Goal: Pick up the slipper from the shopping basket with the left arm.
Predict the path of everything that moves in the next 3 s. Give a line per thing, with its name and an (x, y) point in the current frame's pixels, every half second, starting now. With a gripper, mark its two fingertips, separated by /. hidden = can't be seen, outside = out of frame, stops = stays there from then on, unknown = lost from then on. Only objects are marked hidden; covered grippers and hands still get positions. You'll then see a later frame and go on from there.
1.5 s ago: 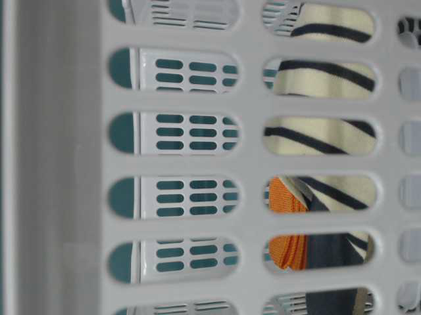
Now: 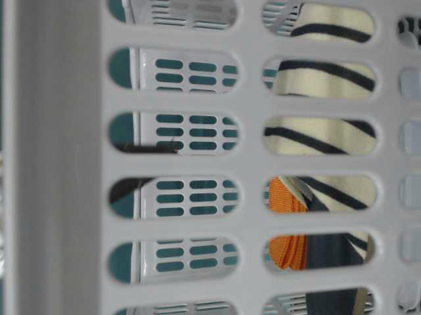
cream and navy striped slipper: (327, 161) (327, 161) (335, 161) (197, 154) (34, 125) (33, 131) (82, 164)
left gripper: (180, 151)/(184, 164) (297, 123)/(262, 106) (363, 128)/(347, 125) (214, 135)/(201, 128) (50, 125)/(40, 118) (46, 128)/(37, 121) (95, 141)/(86, 135)

